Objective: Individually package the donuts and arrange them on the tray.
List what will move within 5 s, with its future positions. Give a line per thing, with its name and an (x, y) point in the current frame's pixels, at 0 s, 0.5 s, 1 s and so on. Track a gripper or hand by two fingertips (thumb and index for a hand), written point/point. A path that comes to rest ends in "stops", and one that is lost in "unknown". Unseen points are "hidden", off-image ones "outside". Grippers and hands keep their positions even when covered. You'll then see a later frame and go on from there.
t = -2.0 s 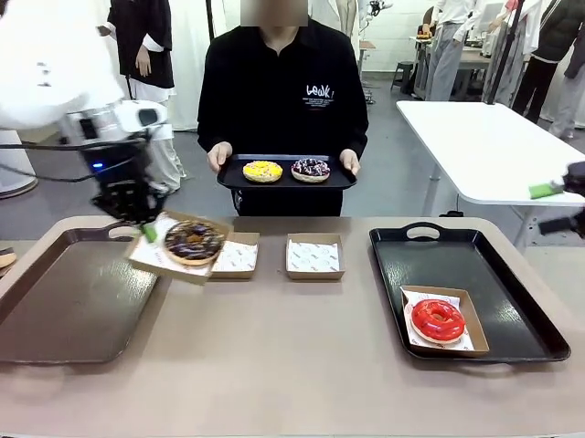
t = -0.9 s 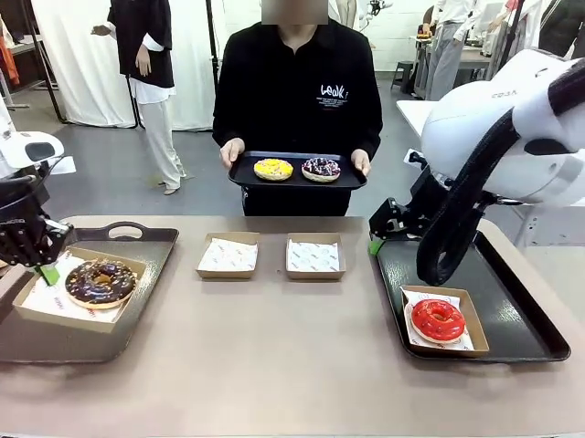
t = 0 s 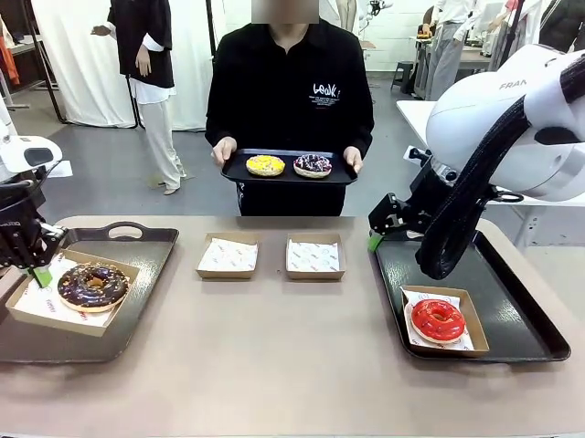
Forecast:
chocolate donut with gold sprinkles: (93, 287) (89, 283) (84, 289) (86, 295) (88, 297) (93, 294) (98, 297) (105, 303) (107, 305) stops
paper-lined cardboard box: (73, 292) (70, 288) (67, 294) (69, 299) (71, 301) (79, 298) (84, 302) (91, 306) (92, 309) stops
robot's left gripper: (44, 283)/(43, 283) (42, 278)/(41, 278) (36, 286)/(36, 285) (40, 291)/(39, 291) (41, 291)/(40, 291) (48, 289)/(48, 289) (54, 291)/(53, 291) (65, 294)/(64, 294) (65, 295)/(65, 295) stops
robot's right gripper: (416, 261)/(372, 248) (384, 261)/(340, 251) (354, 220)/(314, 209) (361, 218)/(321, 212) (361, 218)/(321, 212) (358, 224)/(320, 221) (360, 236)/(323, 232) (359, 242)/(322, 238) (363, 250)/(326, 246) (365, 259)/(328, 254) (361, 262)/(325, 257)

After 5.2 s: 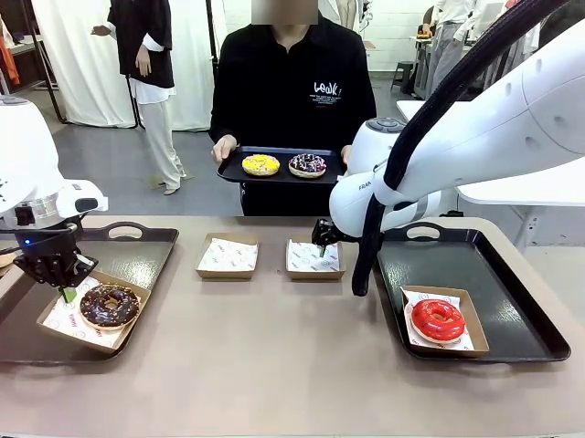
chocolate donut with gold sprinkles: (110, 307) (107, 310) (104, 313) stops
paper-lined cardboard box: (94, 310) (92, 313) (90, 317) (87, 323) stops
yellow frosted donut: (261, 165) (261, 165) (261, 163) (261, 162) (261, 162) (261, 162) (260, 165) (258, 166) (258, 167) (264, 158) (275, 143)
paper-lined cardboard box: (315, 256) (315, 256) (315, 256) (315, 256) (314, 256) (316, 245) (318, 218) (320, 201) stops
hand on the left: (224, 157)/(221, 166) (224, 157)/(221, 166) (224, 156)/(221, 165) (223, 155)/(221, 164) (224, 154)/(222, 163) (225, 155)/(222, 164) (224, 156)/(220, 165) (236, 145)/(225, 156) (261, 152)/(253, 162) (274, 151)/(277, 157) (279, 133)/(290, 136)
robot's left gripper: (69, 298)/(68, 298) (66, 302)/(66, 302) (80, 305)/(44, 302) (84, 304)/(38, 300) (85, 302)/(35, 298) (91, 285)/(43, 293) (10, 246)/outside outside outside stops
robot's right gripper: (359, 260)/(322, 255) (357, 258)/(321, 253) (345, 260)/(332, 259) (344, 260)/(333, 259) (339, 259)/(339, 259) (344, 250)/(343, 250) (348, 216)/(348, 216) (350, 193)/(350, 193) stops

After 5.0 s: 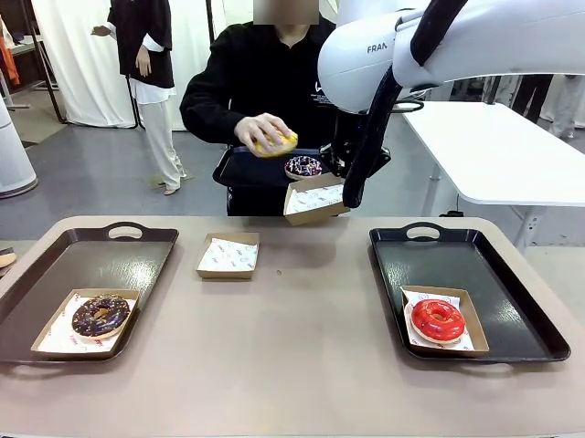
yellow frosted donut: (275, 143) (298, 173) (316, 196) (319, 194) (372, 194) (416, 207) (438, 217) stops
paper-lined cardboard box: (318, 199) (318, 200) (318, 201) (322, 198) (380, 195) (426, 206) (450, 216) stops
dark donut with pink and white sprinkles: (303, 168) (302, 169) (301, 171) (298, 172) (286, 170) (284, 170) (292, 169) (305, 168) (311, 167) stops
small black serving tray: (281, 169) (279, 170) (277, 172) (274, 173) (262, 172) (260, 172) (267, 170) (282, 168) (288, 168) stops
hand on the left: (279, 133)/(290, 136) (298, 143)/(298, 150) (285, 147)/(275, 156) (223, 161)/(218, 167) (202, 163)/(198, 170) (198, 162)/(195, 170) (205, 161)/(202, 169) (220, 159)/(217, 167) (227, 157)/(224, 165) stops
hand on the right: outside outside outside (341, 164)/(347, 174) (327, 167)/(333, 176) (324, 168)/(330, 177) (331, 168)/(337, 176) (346, 167)/(351, 175) (350, 166)/(356, 175) stops
robot's left gripper: outside outside outside outside (14, 194)/(4, 232) (116, 198)/(92, 226) (183, 243)/(149, 253) (214, 250)/(180, 250) (216, 246)/(181, 241) stops
robot's right gripper: (350, 193)/(349, 193) (350, 193)/(349, 193) (350, 193)/(349, 193) (350, 192)/(350, 192) (412, 187)/(411, 187) (472, 212)/(471, 212) (487, 213)/(486, 213) stops

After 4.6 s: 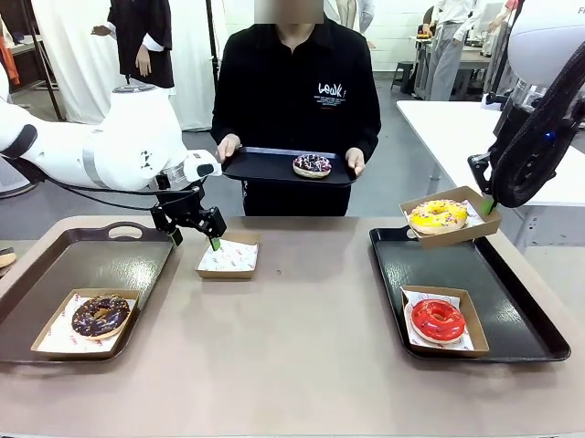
yellow frosted donut: (438, 217) (436, 218) (434, 214) (430, 212) (423, 218) (414, 234) (412, 243) (415, 247) (417, 250) (416, 254) (417, 259)
paper-lined cardboard box: (450, 217) (448, 217) (444, 214) (440, 214) (433, 220) (423, 236) (420, 244) (423, 247) (425, 249) (424, 253) (425, 260)
robot's left gripper: (216, 248)/(181, 243) (216, 250)/(181, 245) (214, 254)/(180, 249) (215, 254)/(180, 249) (213, 251)/(178, 248) (209, 248)/(173, 246) (215, 247)/(179, 247) (215, 248)/(180, 247) (216, 250)/(181, 249) (214, 254)/(188, 254) (212, 254)/(195, 254)
robot's right gripper: (487, 212)/(486, 212) (484, 212)/(483, 212) (475, 211)/(475, 211) (470, 209)/(469, 209) (460, 214)/(459, 214) (450, 231)/(449, 231) (444, 242)/(443, 242) (445, 243)/(445, 243) (454, 247)/(453, 247) (463, 248)/(443, 246) (464, 249)/(443, 247)

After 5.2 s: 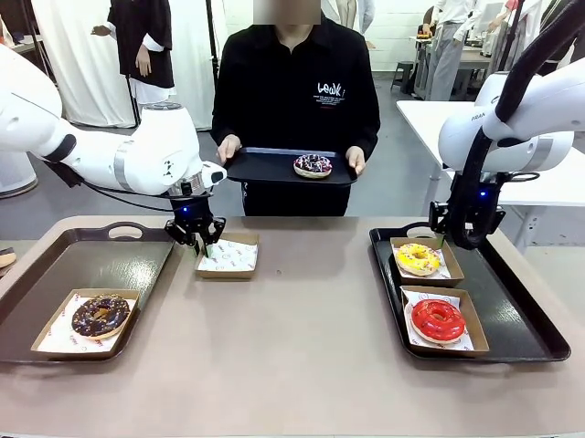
dark donut with pink and white sprinkles: (313, 166) (312, 166) (312, 166) (310, 168) (307, 169) (304, 167) (305, 166) (291, 166) (263, 204) stops
paper-lined cardboard box: (229, 255) (226, 255) (227, 255) (246, 234) (261, 206) (264, 200) (263, 202) stops
small black serving tray: (290, 166) (289, 166) (289, 167) (287, 168) (284, 168) (282, 167) (282, 168) (284, 167) (284, 168) (282, 170) (276, 172)
hand on the left: (229, 156)/(226, 165) (229, 156)/(226, 165) (229, 156)/(226, 165) outside outside (315, 146)/(310, 153) (309, 158)/(326, 167) (297, 157)/(317, 167) (271, 191)/(292, 205) (287, 149)/(287, 159) outside
hand on the right: (351, 165)/(357, 174) (351, 166)/(356, 175) (351, 166)/(356, 175) (349, 168)/(354, 177) (346, 167)/(352, 176) (344, 166)/(349, 175) (344, 165)/(349, 174) (346, 164)/(351, 174) (346, 165)/(352, 174) (345, 167)/(351, 175) (338, 168)/(345, 177)
robot's left gripper: (209, 255)/(198, 255) (204, 254)/(203, 254) (203, 251)/(202, 251) (219, 230)/(218, 230) (236, 200)/(235, 200) (238, 191)/(238, 191) stops
robot's right gripper: (469, 248)/(439, 246) (476, 246)/(435, 243) (476, 233)/(439, 220) (581, 232)/(562, 194) outside outside stops

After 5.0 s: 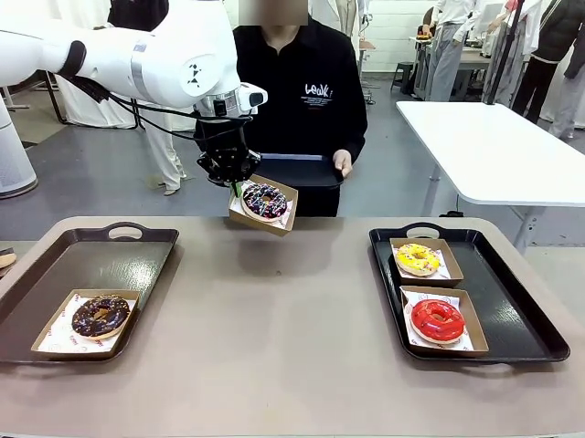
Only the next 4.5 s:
dark donut with pink and white sprinkles: (264, 203) (255, 198) (168, 217) (141, 227) (134, 233) (126, 240) (130, 243) (135, 249) (140, 251) (135, 255)
paper-lined cardboard box: (263, 204) (250, 198) (158, 216) (130, 226) (123, 233) (116, 239) (121, 242) (128, 249) (132, 251) (128, 257)
small black serving tray: (276, 172) (272, 173) (270, 173) (305, 164) (349, 154) (393, 143) (422, 142) (452, 142) (470, 141) (484, 149)
hand on the left: outside outside (209, 164)/(205, 172) (253, 160)/(251, 169) (308, 155)/(308, 164) (363, 150)/(366, 160) (420, 153)/(416, 162) (470, 160)/(462, 166) (493, 158)/(484, 165) (501, 166)/(493, 172)
hand on the right: (338, 168)/(345, 177) (335, 169)/(342, 178) (332, 169)/(339, 178) (354, 157)/(355, 165) (381, 142)/(376, 148) (409, 127)/(398, 131) (420, 125)/(409, 129) (432, 122)/(421, 128) (448, 121)/(439, 125) (457, 133)/(456, 129)
robot's left gripper: (237, 194)/(237, 194) (233, 191)/(232, 191) (133, 200)/(132, 200) (56, 226)/(55, 226) (84, 228)/(83, 228) (90, 229)/(90, 229) (91, 229)/(90, 229) (102, 239)/(101, 239) (120, 238)/(94, 237) (123, 237)/(91, 235)

